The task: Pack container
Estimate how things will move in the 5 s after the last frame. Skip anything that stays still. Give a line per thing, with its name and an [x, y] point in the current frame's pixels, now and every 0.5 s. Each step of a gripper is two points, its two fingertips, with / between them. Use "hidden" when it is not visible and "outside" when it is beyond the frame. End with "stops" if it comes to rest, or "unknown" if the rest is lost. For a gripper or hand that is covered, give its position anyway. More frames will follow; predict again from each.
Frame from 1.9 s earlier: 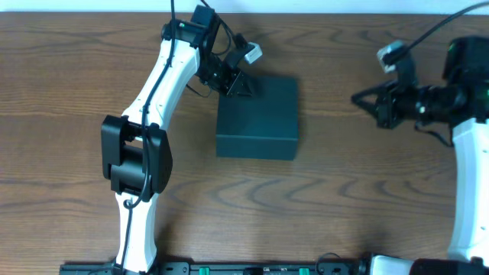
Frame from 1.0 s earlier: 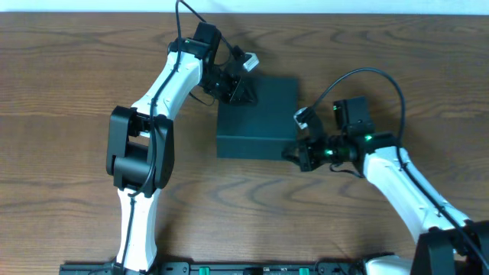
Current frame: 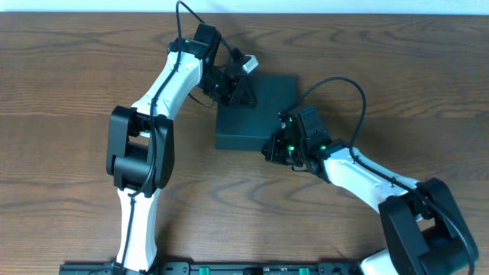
robot's left gripper: [254, 105]/[255, 105] [252, 111]/[253, 111] [250, 114]/[250, 115] [250, 114]/[250, 114] [250, 114]/[250, 114] [250, 114]/[250, 114] [250, 114]/[250, 114] [245, 106]/[246, 106] [214, 66]/[215, 66] [164, 75]/[208, 97] [162, 86]/[205, 107]
robot's right gripper: [263, 151]/[263, 151] [267, 149]/[267, 149] [287, 139]/[287, 139] [263, 163]/[263, 163] [263, 152]/[263, 152] [260, 151]/[260, 151] [260, 130]/[260, 130] [306, 105]/[307, 105] [320, 98]/[345, 98] [315, 113]/[360, 112] [319, 149]/[363, 146]

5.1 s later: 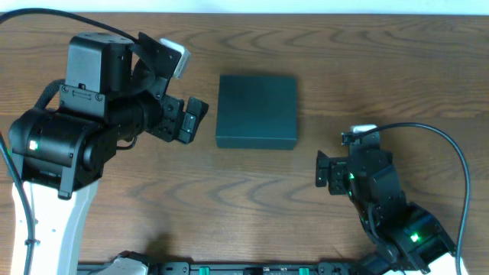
robot's left gripper: [162, 86]/[205, 107] [104, 85]/[157, 99] [88, 141]/[139, 144] [114, 173]/[155, 169] [125, 179]/[163, 176] [130, 181]/[167, 179] stops
robot's right gripper: [320, 153]/[364, 150] [321, 157]/[365, 153] [321, 157]/[365, 153] [321, 157]/[365, 153] [321, 157]/[365, 153] [321, 157]/[365, 153] [321, 157]/[365, 153] [321, 157]/[365, 153] [334, 156]/[380, 155] [357, 171]/[396, 180] [347, 177]/[384, 185]

